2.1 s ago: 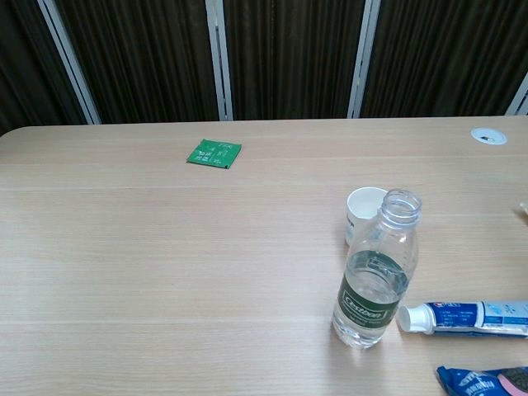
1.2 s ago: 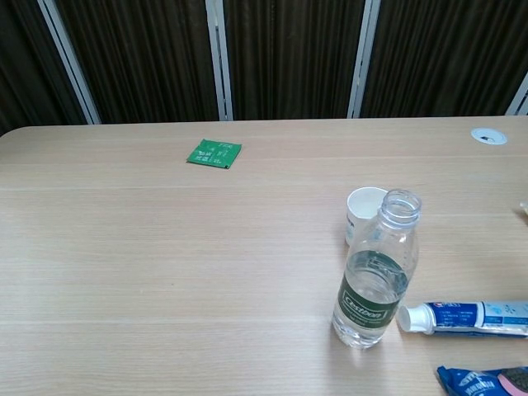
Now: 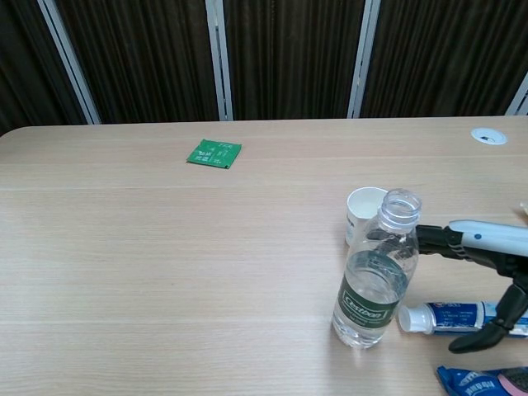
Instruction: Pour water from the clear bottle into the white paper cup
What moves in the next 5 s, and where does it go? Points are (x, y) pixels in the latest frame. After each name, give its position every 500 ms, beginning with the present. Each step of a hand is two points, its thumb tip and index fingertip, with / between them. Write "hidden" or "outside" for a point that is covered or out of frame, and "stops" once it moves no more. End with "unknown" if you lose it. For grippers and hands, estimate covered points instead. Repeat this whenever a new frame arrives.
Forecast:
clear water bottle with green label: (376, 276) (376, 276) (377, 276) (391, 268) (454, 191) (497, 161) (499, 164) (477, 170) (464, 171) (456, 162) (455, 156)
right robot hand: (450, 348)/(366, 235) (408, 347)/(337, 241) (381, 337)/(326, 257) (374, 322)/(343, 277) (429, 239)/(406, 208) (476, 200)/(461, 167) (484, 207)/(470, 172) (472, 206)/(461, 171) (466, 203)/(454, 166) (462, 191)/(447, 157) (468, 182)/(449, 150)

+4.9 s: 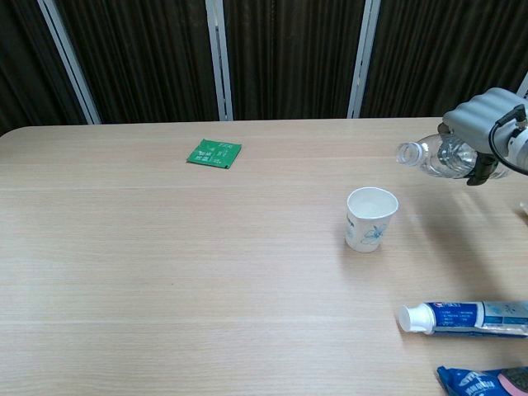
clear water bottle with green label: (455, 158) (454, 152) (447, 148) (441, 148) (442, 150) (441, 150) (439, 141) (444, 134) (452, 147) (453, 154) (448, 157)
right robot hand: (467, 184)/(449, 152) (471, 176)/(448, 145) (468, 169)/(443, 141) (465, 165)/(438, 140) (465, 167)/(438, 141) (454, 173)/(434, 142) (430, 175)/(424, 138) (422, 170)/(424, 134) (427, 175)/(433, 141) (426, 181)/(429, 145) (435, 191)/(434, 133)

